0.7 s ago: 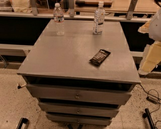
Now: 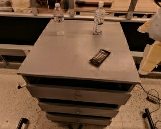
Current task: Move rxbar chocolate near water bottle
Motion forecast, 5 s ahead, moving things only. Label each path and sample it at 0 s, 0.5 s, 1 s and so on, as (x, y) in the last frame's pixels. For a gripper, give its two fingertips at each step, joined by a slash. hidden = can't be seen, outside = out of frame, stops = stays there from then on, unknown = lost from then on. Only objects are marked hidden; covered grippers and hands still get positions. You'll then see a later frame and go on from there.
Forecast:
black chocolate rxbar: (100, 57) (100, 57) (100, 57) (100, 57) (100, 57) (100, 57) (100, 58) (100, 58) (100, 58) (98, 54) (95, 48)
robot gripper: (138, 30)/(141, 74) (122, 30)/(135, 67) (106, 29)/(130, 60) (92, 36)/(121, 55) (89, 39)/(118, 56) (90, 49)/(113, 61) (94, 53)/(108, 62) (96, 54)/(106, 60) (96, 54)/(106, 60) (94, 51)/(104, 57) (91, 45)/(101, 51)

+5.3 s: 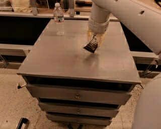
black chocolate rxbar: (92, 44) (89, 41) (82, 38) (76, 34) (73, 33) (72, 32) (72, 32) (72, 33) (73, 37) stops
robot gripper: (89, 42)/(99, 47) (85, 38)/(94, 44) (78, 35)/(87, 42) (73, 31)/(81, 38) (70, 30)/(78, 36) (69, 29)/(77, 36) (69, 28)/(77, 35) (68, 26)/(79, 36) (64, 19)/(84, 39) (65, 17)/(86, 38) (67, 10)/(87, 34)

